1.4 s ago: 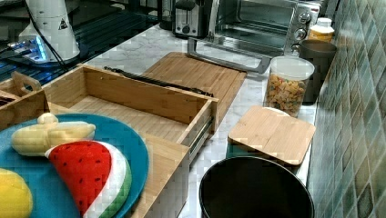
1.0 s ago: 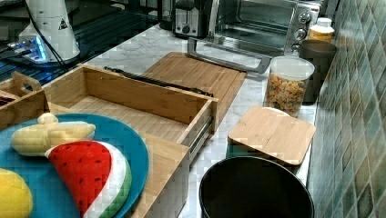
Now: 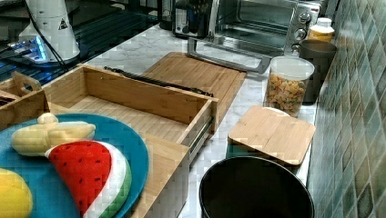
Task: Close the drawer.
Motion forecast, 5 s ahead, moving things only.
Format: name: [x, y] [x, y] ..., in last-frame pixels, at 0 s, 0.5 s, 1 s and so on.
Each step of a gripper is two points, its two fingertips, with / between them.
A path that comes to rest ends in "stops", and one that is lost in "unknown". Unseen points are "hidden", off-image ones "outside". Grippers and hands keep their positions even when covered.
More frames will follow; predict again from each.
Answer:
wooden drawer with black handle: [130, 111] [130, 111] [130, 111] [128, 113] [123, 117] [119, 120] [109, 130] [99, 141] [88, 153] [84, 157] [84, 157]
robot gripper: [193, 33]/[197, 32] [185, 55]/[189, 54] [177, 77]/[181, 76] [172, 88]/[175, 87] [167, 92]/[171, 91] [163, 96]/[166, 95] [153, 105]/[157, 104] [142, 115]/[146, 114] [131, 125]/[135, 124] [126, 129]/[130, 128] [126, 129]/[130, 128]

